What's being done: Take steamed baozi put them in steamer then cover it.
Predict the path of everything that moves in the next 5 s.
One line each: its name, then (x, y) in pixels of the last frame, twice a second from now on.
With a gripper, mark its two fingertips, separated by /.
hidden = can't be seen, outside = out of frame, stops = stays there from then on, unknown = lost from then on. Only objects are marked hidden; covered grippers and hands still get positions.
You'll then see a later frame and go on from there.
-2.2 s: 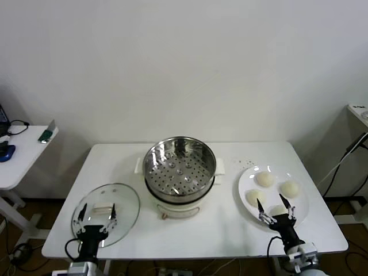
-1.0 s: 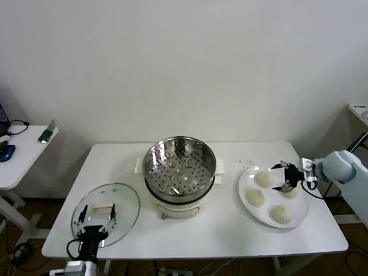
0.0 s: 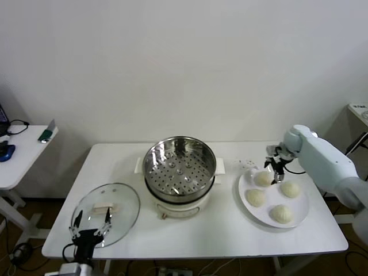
white baozi: (265, 179) (265, 178) (265, 178) (265, 175) (246, 143) (212, 139) (183, 143) (181, 154) stops
robot's left gripper: (81, 210)/(107, 207) (80, 212)/(107, 209) (79, 213)/(106, 210) (76, 215)/(103, 212) (78, 217)/(105, 214) (77, 221)/(104, 218) (77, 224)/(104, 221) (77, 226)/(104, 223) (76, 229)/(103, 225) (80, 226)/(107, 223) (83, 221)/(111, 220)
robot's right gripper: (266, 169)/(272, 186) (264, 171)/(270, 188) (264, 173)/(271, 187) (264, 166)/(270, 179) (237, 132)/(247, 144) (193, 129)/(209, 136) (173, 146)/(191, 147) (175, 157)/(191, 156) (172, 152)/(193, 152) (195, 134)/(215, 141) (242, 146)/(252, 165)

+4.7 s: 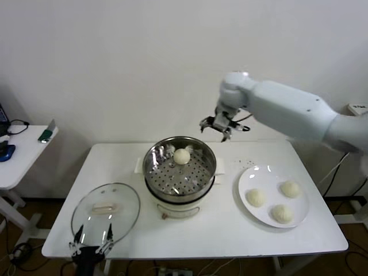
white baozi: (255, 197) (255, 197) (255, 197) (255, 197) (256, 194) (258, 179) (228, 175) (199, 171) (169, 166) (165, 172) (164, 174)
robot's left gripper: (82, 224)/(109, 223) (83, 221)/(111, 220) (83, 224)/(111, 222) (85, 230)/(112, 228) (86, 231)/(113, 229) (86, 230)/(114, 229) (90, 229)/(117, 228) (89, 225)/(116, 225) stops
robot's right gripper: (214, 134)/(231, 147) (251, 161)/(258, 180) (256, 185)/(262, 204) (255, 189)/(260, 208) (257, 190)/(261, 206) (256, 166)/(259, 182) (223, 128)/(224, 144) (182, 143)/(185, 159) (169, 161)/(172, 177) (165, 164)/(168, 182) (179, 152)/(183, 170)

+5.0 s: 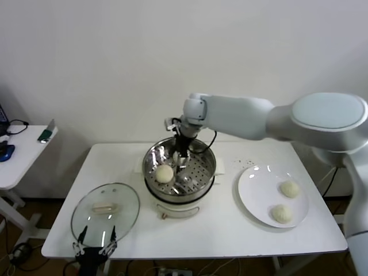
white baozi: (282, 214) (282, 214) (282, 214) (282, 214) (281, 213) (279, 207) (270, 188) (241, 157) (212, 151) (199, 167) (185, 183)
robot's left gripper: (86, 225)/(113, 225) (86, 226)/(113, 226) (84, 229)/(111, 228) (82, 233)/(109, 232) (80, 233)/(108, 231) stops
robot's right gripper: (179, 152)/(183, 170) (227, 152)/(233, 171) (270, 178)/(278, 198) (279, 199)/(289, 220) (280, 204)/(291, 224) (280, 205)/(289, 221) (265, 181)/(277, 195) (232, 143)/(249, 151) (190, 154)/(209, 157) (177, 182)/(196, 181) (172, 187)/(195, 184)

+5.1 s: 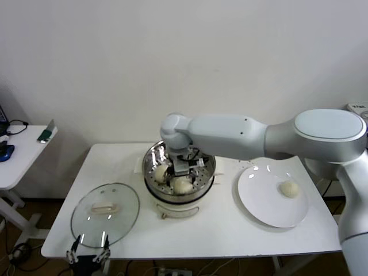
white baozi: (290, 189) (290, 189) (290, 189) (290, 189) (290, 189) (290, 189) (286, 183) (264, 162) (226, 143) (202, 150) (197, 166)
robot's left gripper: (79, 235)/(106, 234) (78, 235)/(105, 234) (79, 234)/(107, 233) (76, 236)/(104, 235) (78, 235)/(106, 234) (78, 236)/(106, 235) (79, 235)/(107, 235) (87, 233)/(114, 234) (93, 228)/(120, 230) (93, 224)/(119, 226) (94, 222)/(120, 224)
robot's right gripper: (172, 186)/(195, 183) (189, 154)/(211, 158) (245, 148)/(261, 164) (278, 171)/(289, 189) (288, 178)/(298, 196) (288, 181)/(297, 199) (289, 181)/(296, 196) (262, 152)/(266, 166) (225, 134)/(227, 149) (200, 147)/(203, 161) (200, 160)/(203, 175)

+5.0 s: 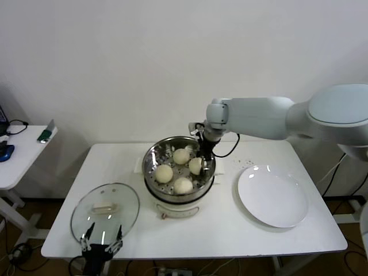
robot's left gripper: (94, 222)/(120, 224) (93, 222)/(119, 224) (91, 221)/(118, 223) (89, 218)/(116, 220) (86, 214)/(114, 216) (82, 204)/(109, 211) (95, 201)/(107, 216) (99, 197)/(104, 211) (99, 188)/(104, 202) (102, 190)/(104, 197) (100, 190)/(101, 191)
robot's right gripper: (200, 160)/(203, 175) (199, 160)/(202, 178) (199, 148)/(202, 166) (204, 130)/(203, 150) (214, 127)/(205, 146) (235, 134)/(219, 147) (256, 153)/(237, 161) (267, 167)/(248, 173) (272, 172)/(252, 178) stops

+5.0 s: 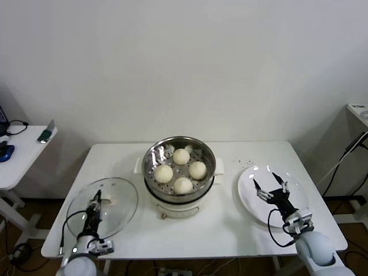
round glass lid: (102, 209) (89, 200) (81, 182) (112, 169) (144, 162) (172, 161) (183, 162) (180, 165) stops
robot's left gripper: (100, 190)/(101, 191) (84, 180)/(85, 182) (75, 161)/(76, 162) (105, 146)/(106, 148) (137, 139)/(138, 141) (168, 137)/(168, 139) (181, 140)/(181, 141) (178, 143)/(178, 145) (178, 144)/(178, 145) (178, 145)/(178, 147) (177, 145)/(177, 149)
robot's right gripper: (273, 174)/(254, 180) (273, 172)/(254, 179) (270, 170)/(252, 177) (268, 167)/(249, 173) (272, 166)/(253, 173) (276, 167)/(257, 174) (276, 168)/(258, 175) stops

